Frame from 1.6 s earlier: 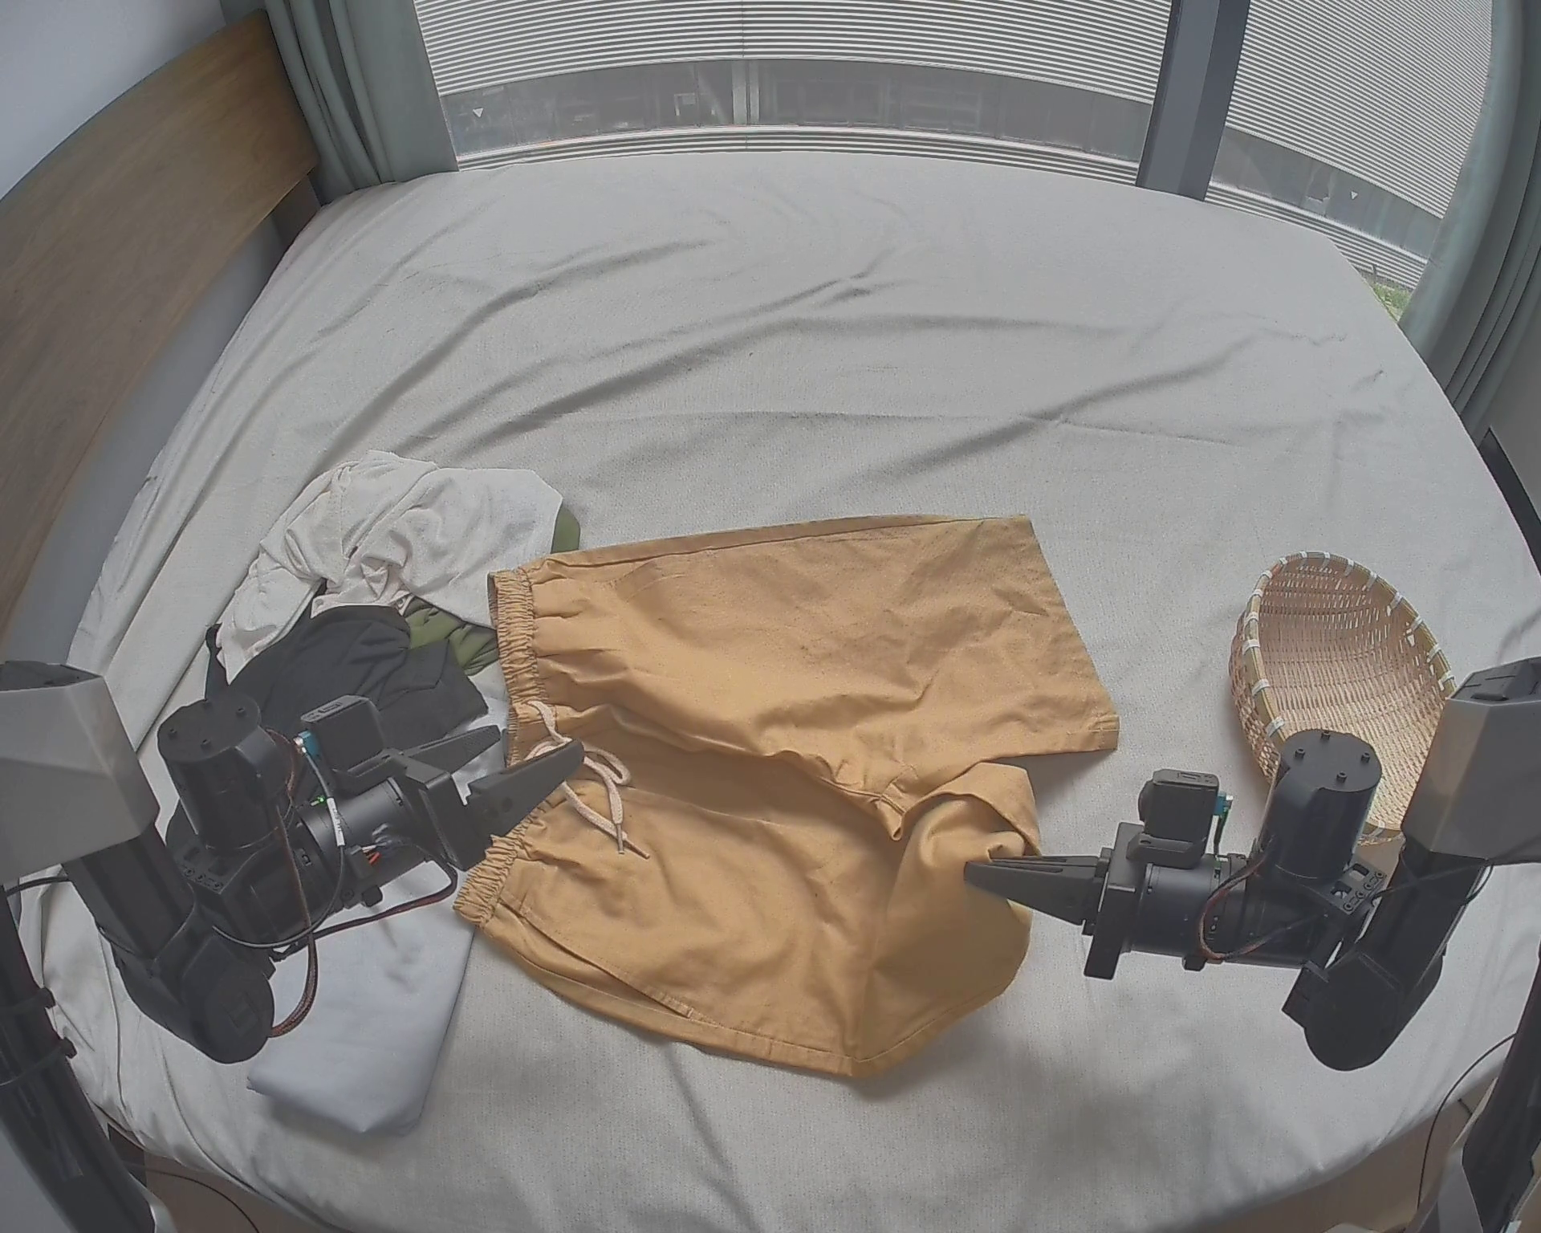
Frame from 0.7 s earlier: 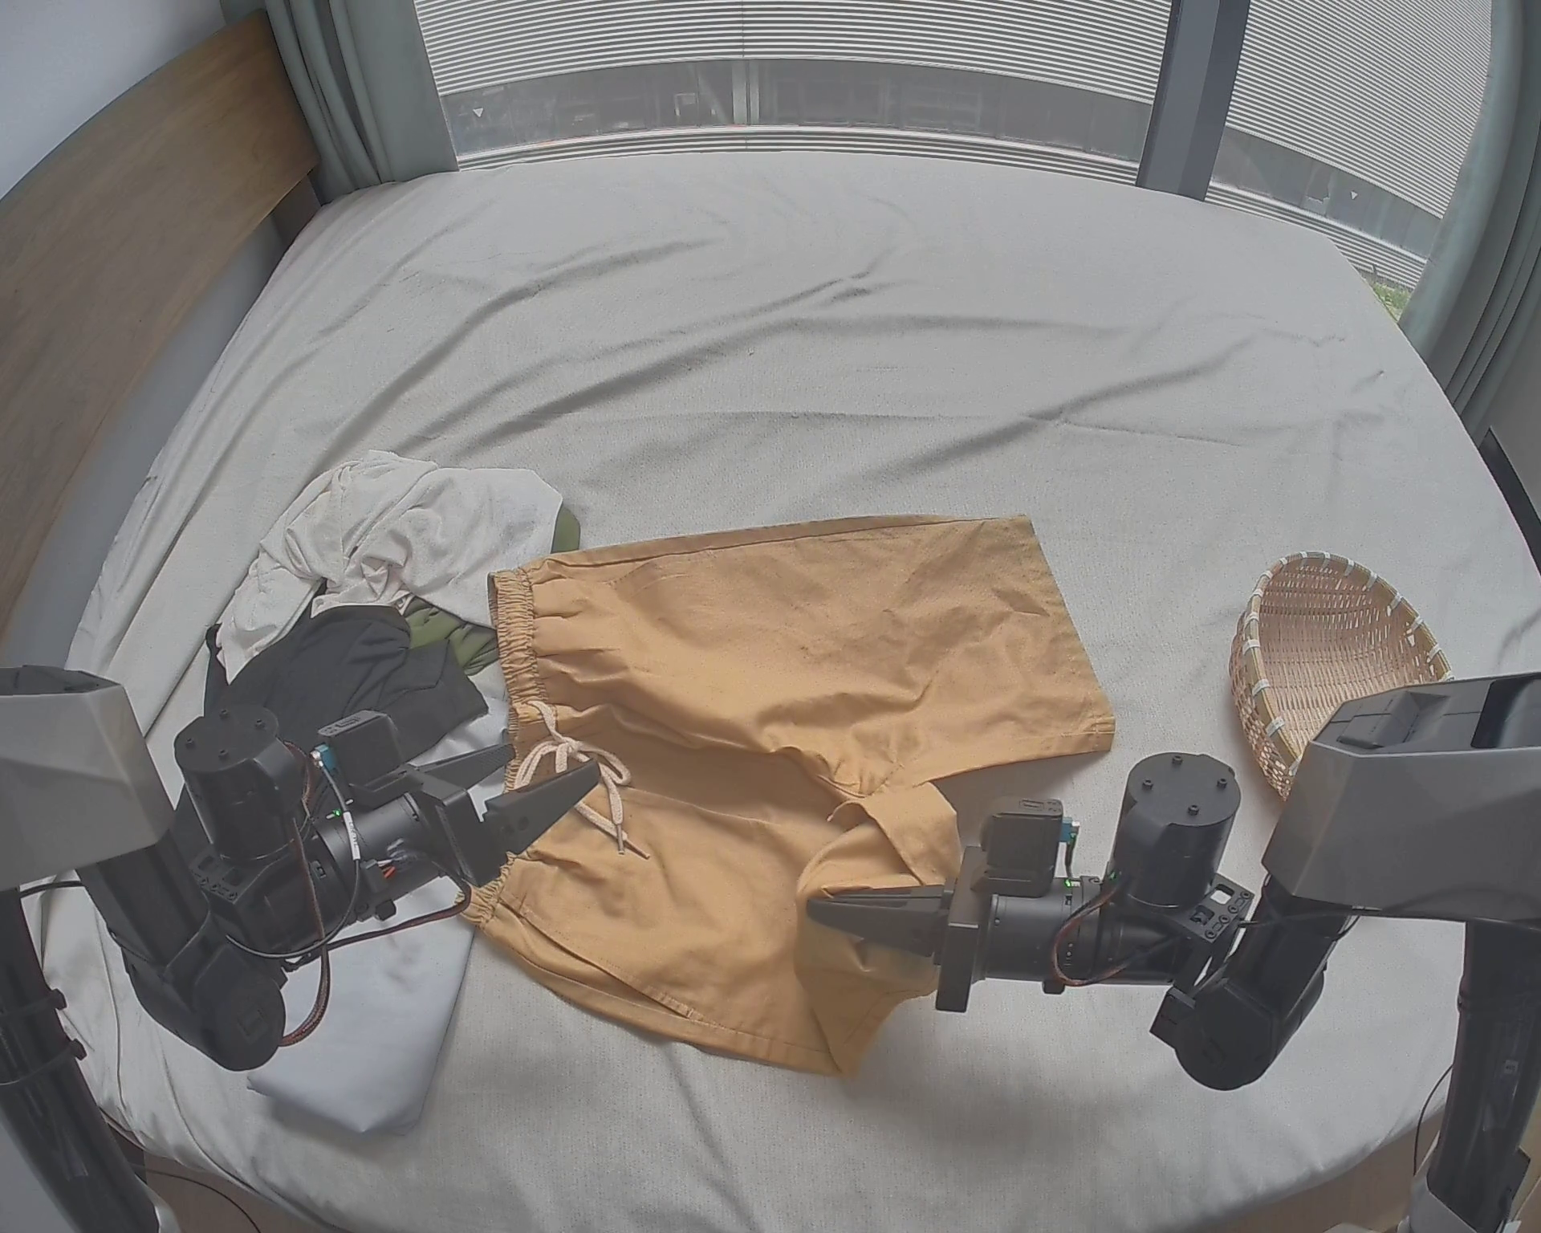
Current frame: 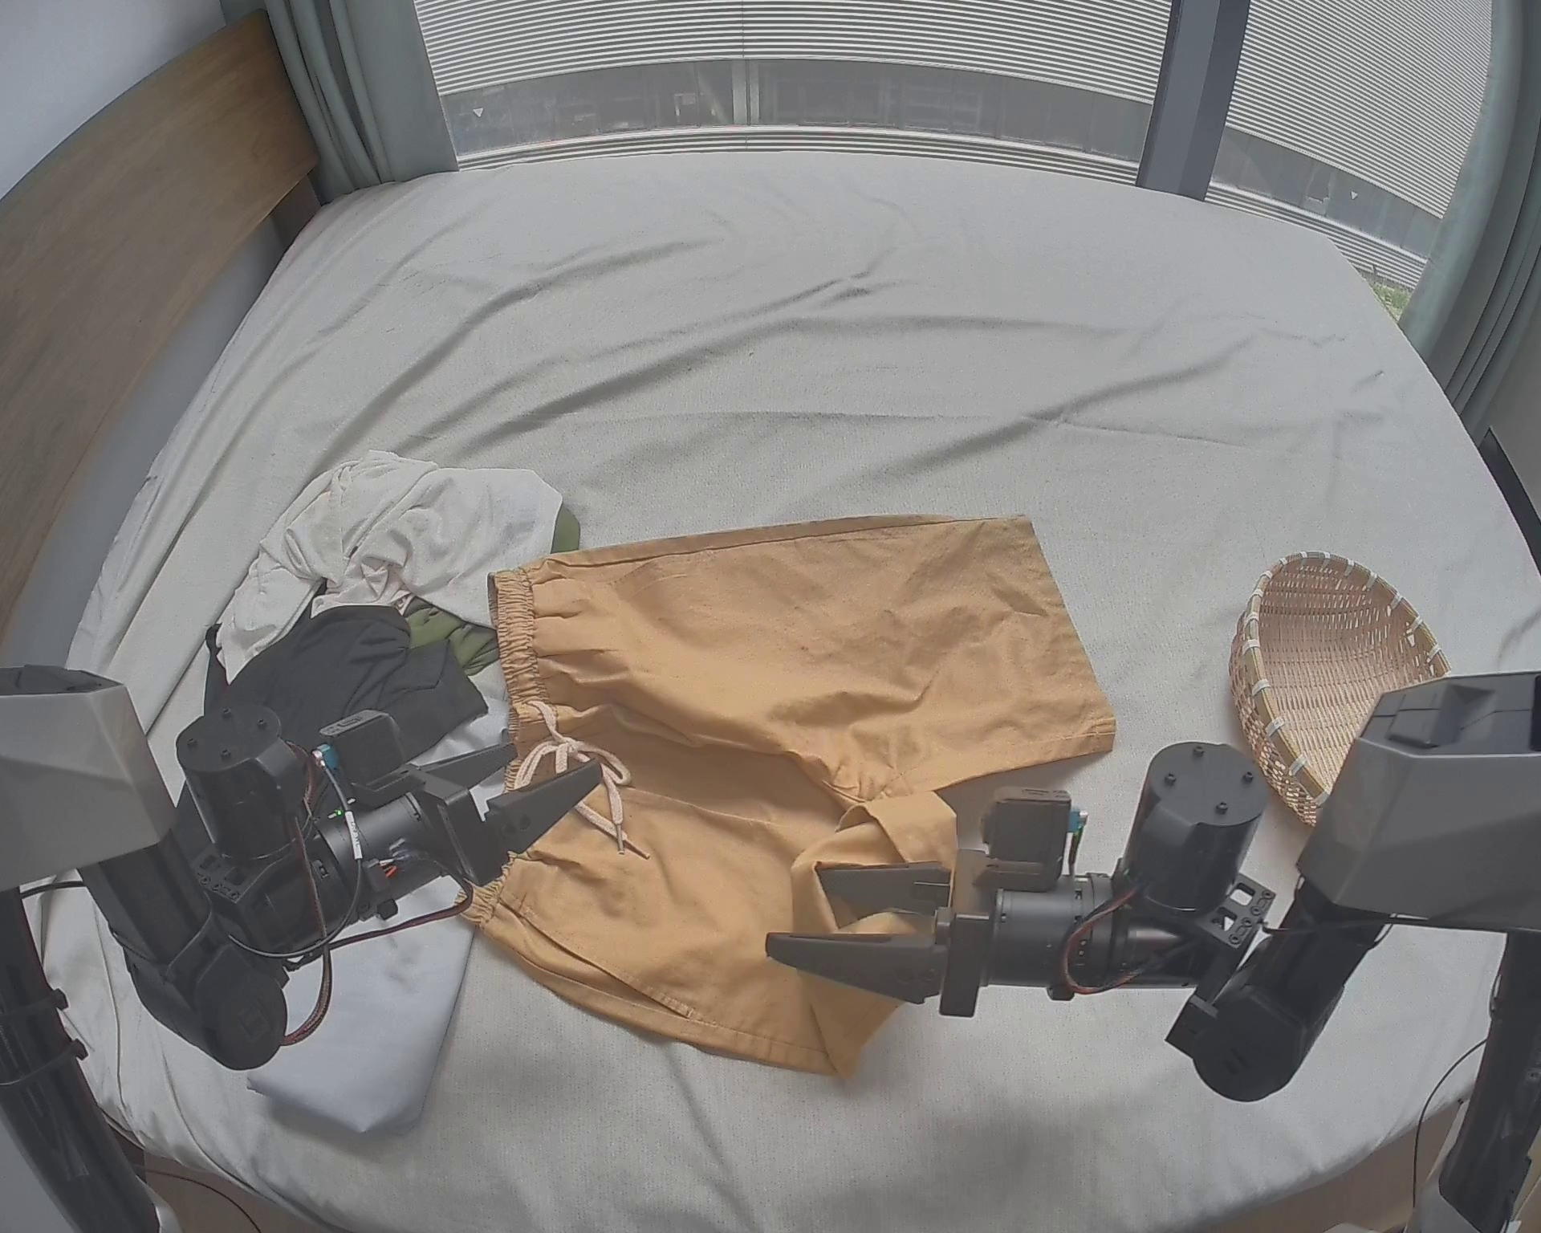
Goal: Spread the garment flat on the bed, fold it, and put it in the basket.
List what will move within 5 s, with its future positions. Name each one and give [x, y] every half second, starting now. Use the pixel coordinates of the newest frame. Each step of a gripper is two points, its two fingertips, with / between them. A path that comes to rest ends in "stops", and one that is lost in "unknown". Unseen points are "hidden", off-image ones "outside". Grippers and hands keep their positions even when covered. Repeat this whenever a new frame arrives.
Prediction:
robot's right gripper: [774, 933]/[816, 869] [862, 859]/[910, 807] [938, 802]/[999, 775] [930, 836]/[995, 806] [953, 824]/[957, 822] [1012, 768]/[1015, 767] [1032, 792]/[1035, 791] [995, 850]/[1063, 811] [981, 869]/[1051, 829] [1008, 847]/[1020, 842] [1048, 802]/[1052, 800]

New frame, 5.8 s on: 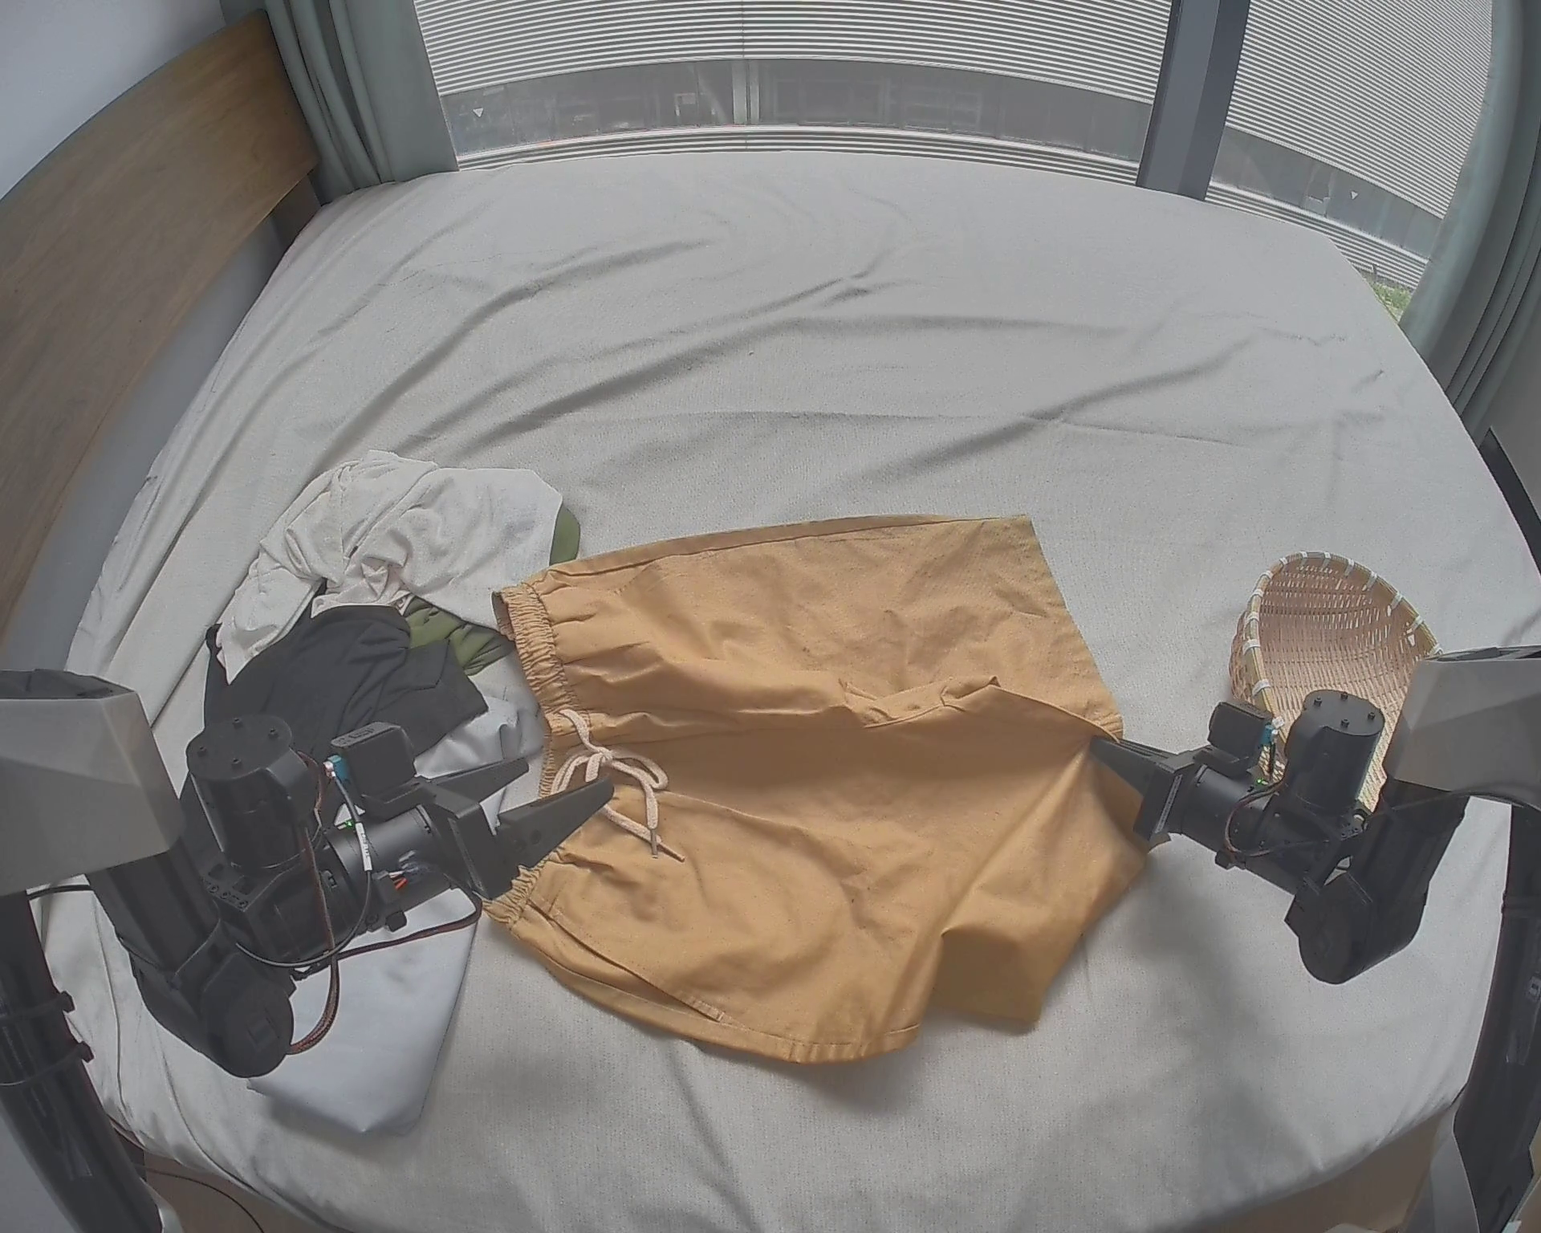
robot's right gripper: [1101, 734]/[1104, 733] [1090, 722]/[1103, 719] [1083, 760]/[1157, 749] [1088, 854]/[1156, 857] [1004, 927]/[1073, 927] [962, 962]/[1034, 955] [942, 1023]/[1014, 1008] [972, 1024]/[1036, 1014] [977, 1059]/[1050, 1024] [945, 1051]/[1020, 1012] [979, 1039]/[982, 1038]

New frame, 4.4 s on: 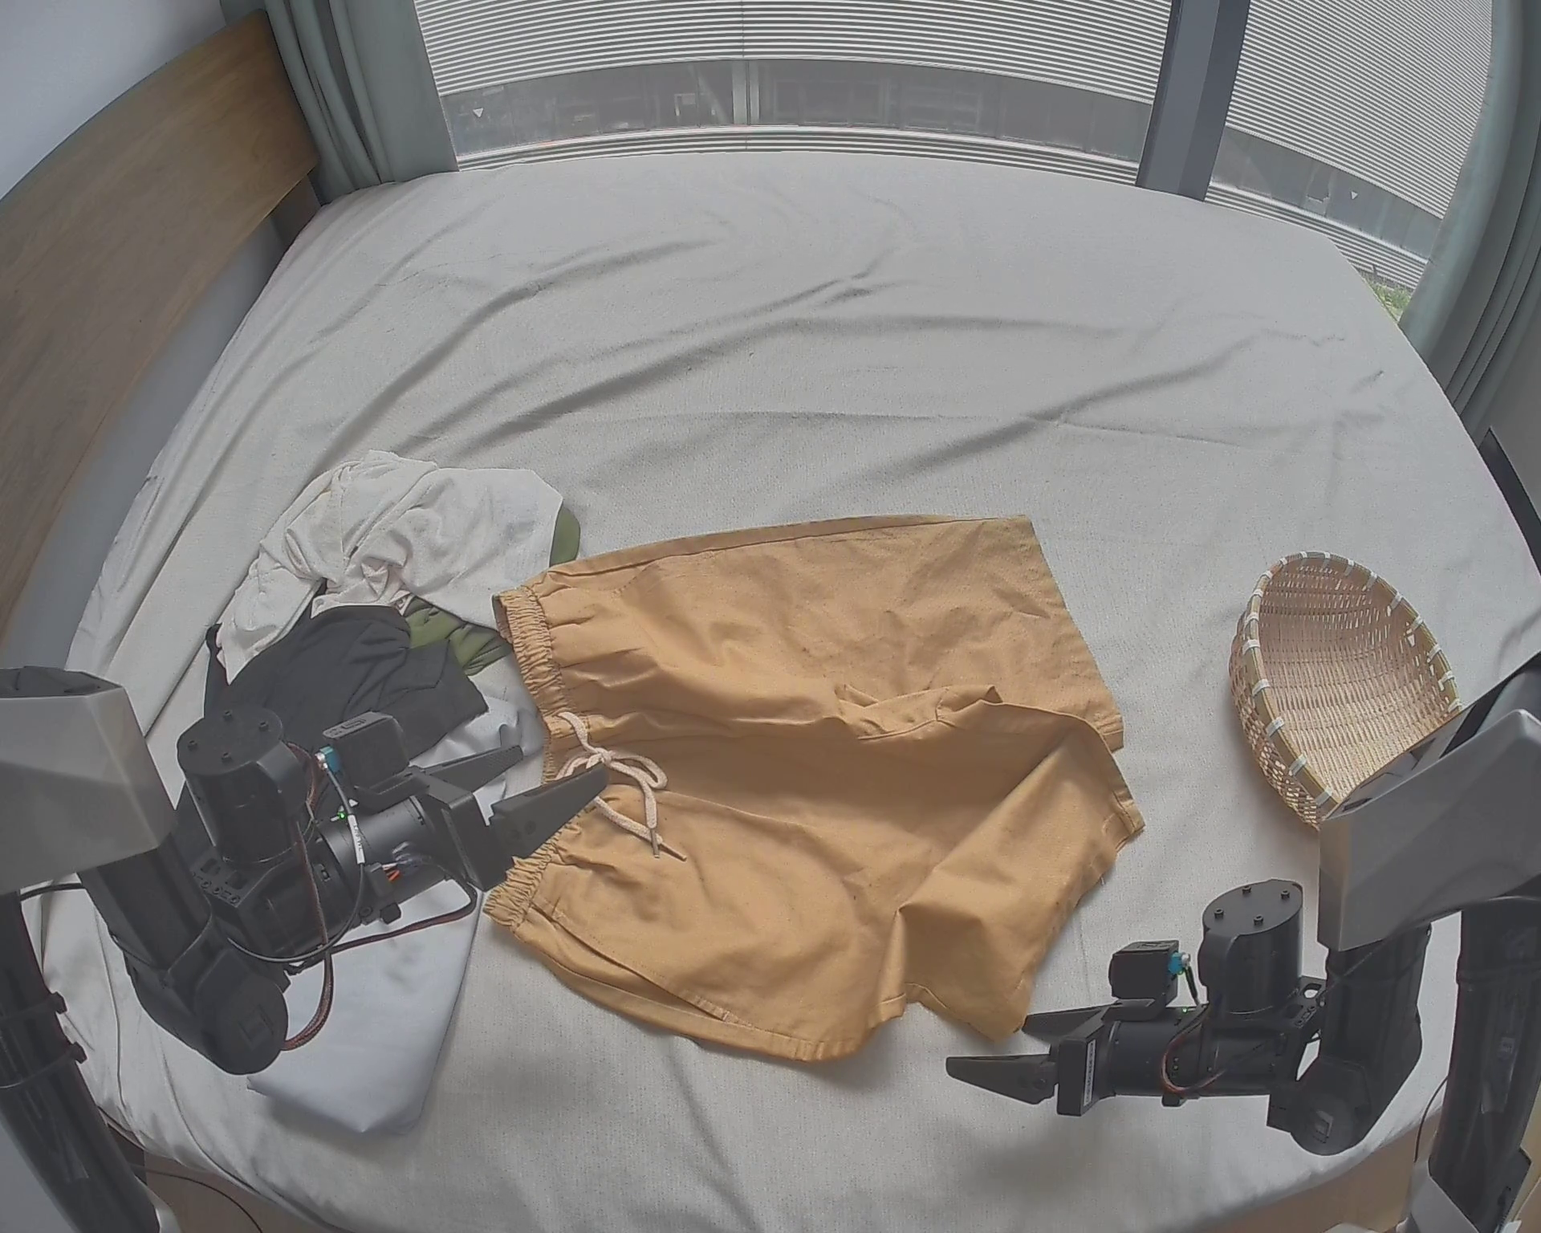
tan drawstring shorts: [811, 773] [811, 773] [819, 780] [821, 778] [821, 778] [822, 780] [824, 791] [824, 808] [822, 815] stops
robot's left gripper: [519, 750]/[600, 772] [516, 751]/[597, 773] [491, 807]/[570, 823] [477, 882]/[557, 890] [487, 908]/[565, 909] [517, 905]/[523, 905] [503, 920]/[509, 920] [497, 976]/[504, 976] [476, 973]/[482, 973] [448, 965]/[520, 966] [443, 917]/[518, 919]
robot's right gripper: [950, 1055]/[1025, 1015] [976, 1034]/[979, 1032] [1034, 1044]/[1038, 1042] [1094, 999]/[1098, 998] [1108, 978]/[1111, 977] [1108, 982]/[1112, 981] [1141, 1026]/[1145, 1024] [1146, 1066]/[1150, 1065] [1153, 1089]/[1157, 1087] [1134, 1092]/[1178, 1074] [1153, 904]/[1228, 898]

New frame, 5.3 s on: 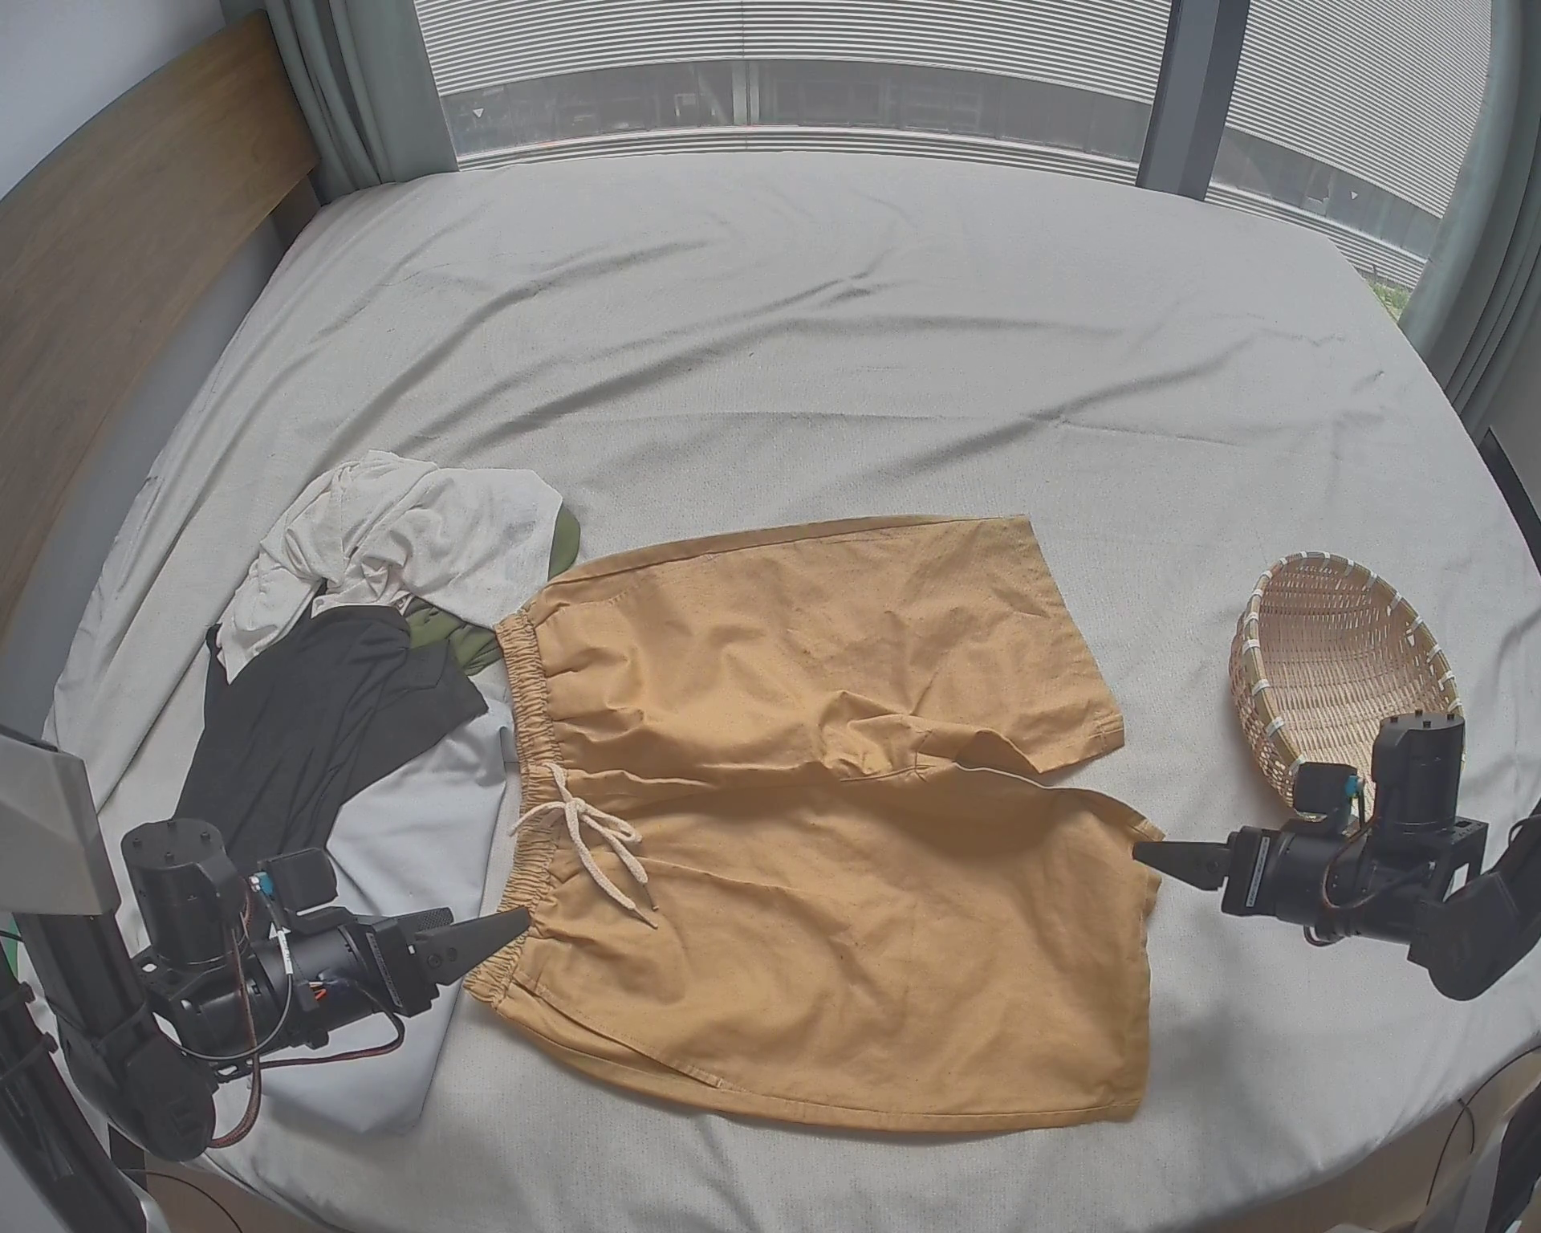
robot's left gripper: [449, 914]/[524, 918] [452, 918]/[526, 923] [452, 920]/[526, 924] [451, 922]/[526, 926] [451, 930]/[526, 932] [451, 958]/[526, 956] [458, 993]/[535, 987] [474, 986]/[540, 980] [501, 983]/[507, 982] stops
robot's right gripper: [1138, 834]/[1209, 839] [1124, 820]/[1194, 827] [1152, 827]/[1156, 827] [1164, 774]/[1168, 774] [1173, 769]/[1177, 769] [1138, 760]/[1208, 767] [1138, 753]/[1209, 759] [1140, 750]/[1210, 755] [1131, 817]/[1203, 815] [1100, 1019]/[1179, 984] [1078, 1083]/[1158, 1042]

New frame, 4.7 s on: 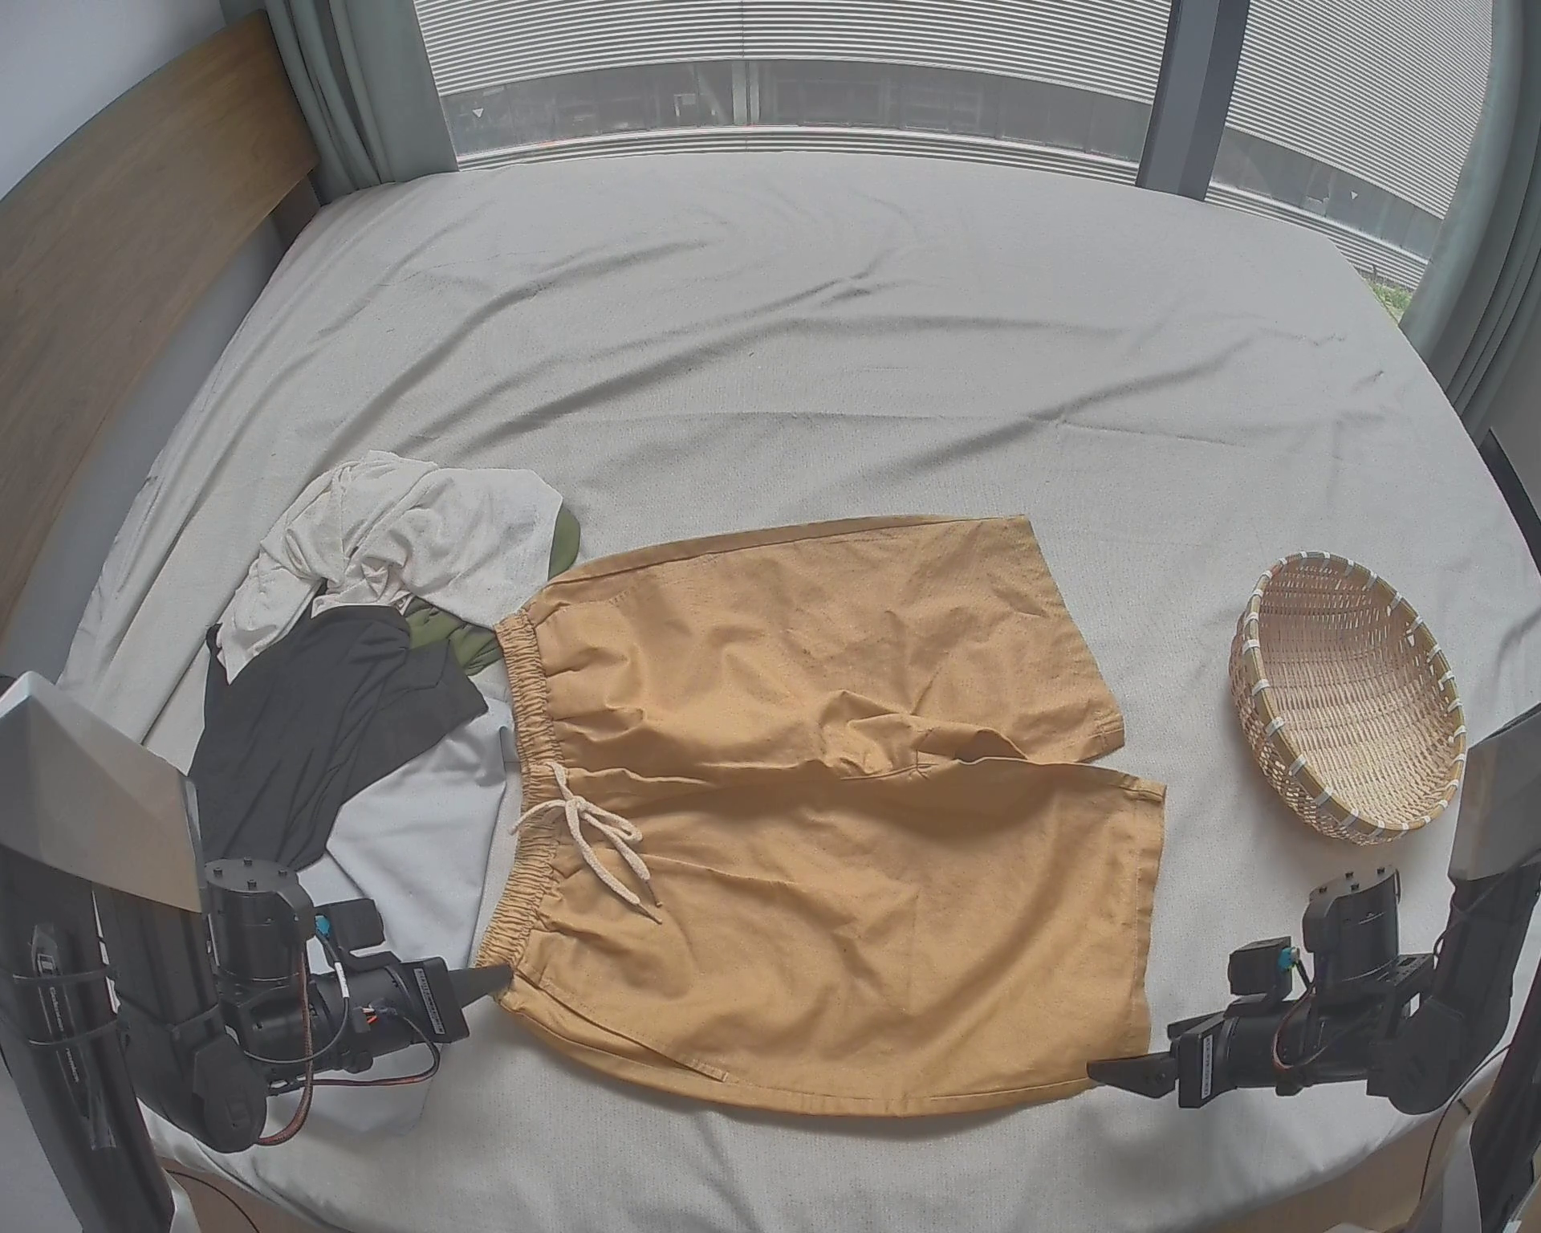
tan drawstring shorts: [824, 814] [824, 814] [824, 814] [824, 818] [821, 828] [820, 844] [820, 842] [822, 813] [825, 776] [828, 730] [833, 703]
robot's left gripper: [501, 972]/[507, 971] [501, 970]/[507, 970] [501, 968]/[507, 968] [499, 981]/[505, 981] [474, 997]/[480, 997] [482, 1051]/[488, 1053] [472, 1005]/[478, 1007] [489, 890]/[494, 891] [487, 806]/[491, 806] [463, 803]/[467, 802] [458, 805]/[462, 803]
robot's right gripper: [1090, 1070]/[1171, 1032] [1079, 1078]/[1148, 1043] [1113, 1068]/[1117, 1066] [1136, 1061]/[1141, 1058] [1143, 1085]/[1148, 1082] [1146, 1110]/[1151, 1106] [1152, 1083]/[1156, 1080] [1174, 908]/[1178, 906] [1177, 762]/[1180, 761] [1169, 645]/[1172, 645] [1156, 558]/[1159, 559]

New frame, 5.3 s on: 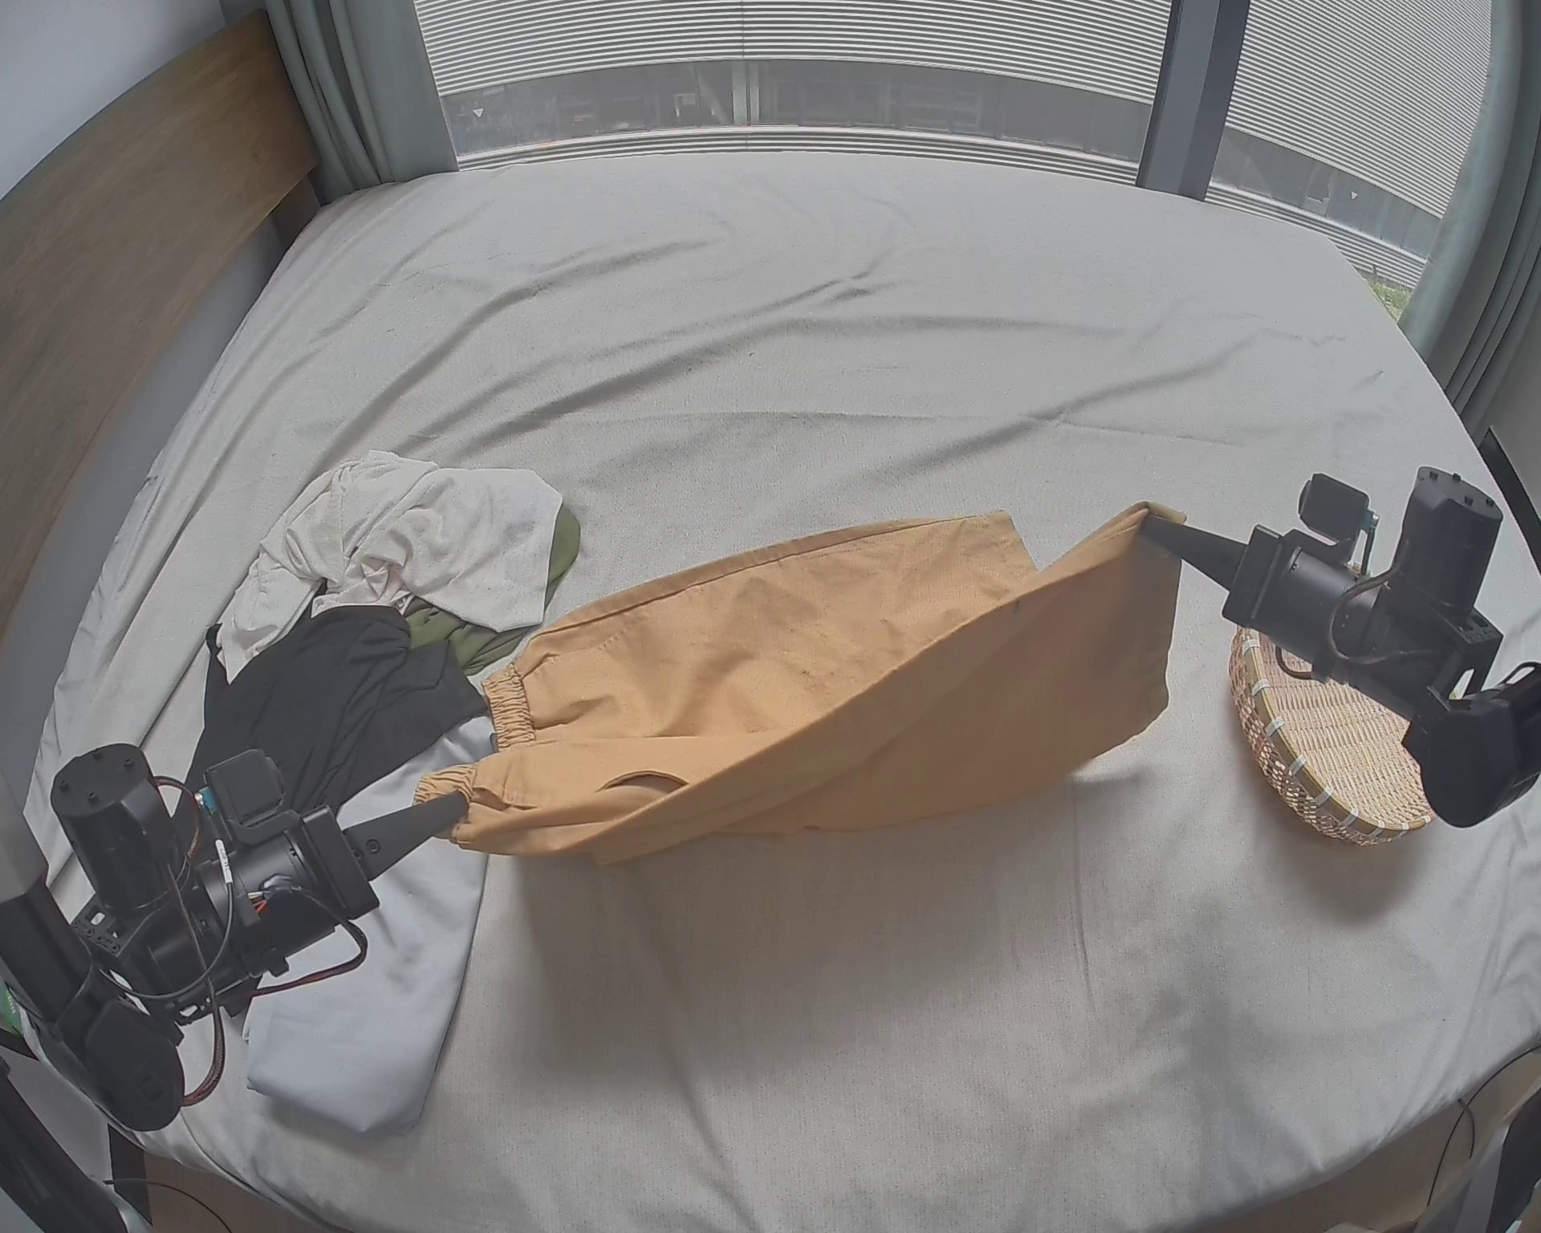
tan drawstring shorts: [833, 694] [826, 686] [821, 686] [814, 690] [807, 694] stops
robot's left gripper: [454, 801]/[458, 799] [431, 752]/[435, 749] [437, 741]/[441, 737] [447, 728]/[451, 724] [456, 719]/[466, 709] [417, 704]/[468, 647] [424, 710]/[476, 654] [455, 759]/[515, 719] stops
robot's right gripper: [1149, 512]/[1152, 513] [1132, 495]/[1135, 496] [1113, 492]/[1116, 493] [1097, 489]/[1100, 491] [1074, 484]/[1092, 490] [1050, 480]/[1109, 499] [1067, 566]/[1129, 589] [1083, 662]/[1141, 681] [1046, 722]/[1107, 737] [1026, 770]/[1089, 784] [1020, 770]/[1085, 787]

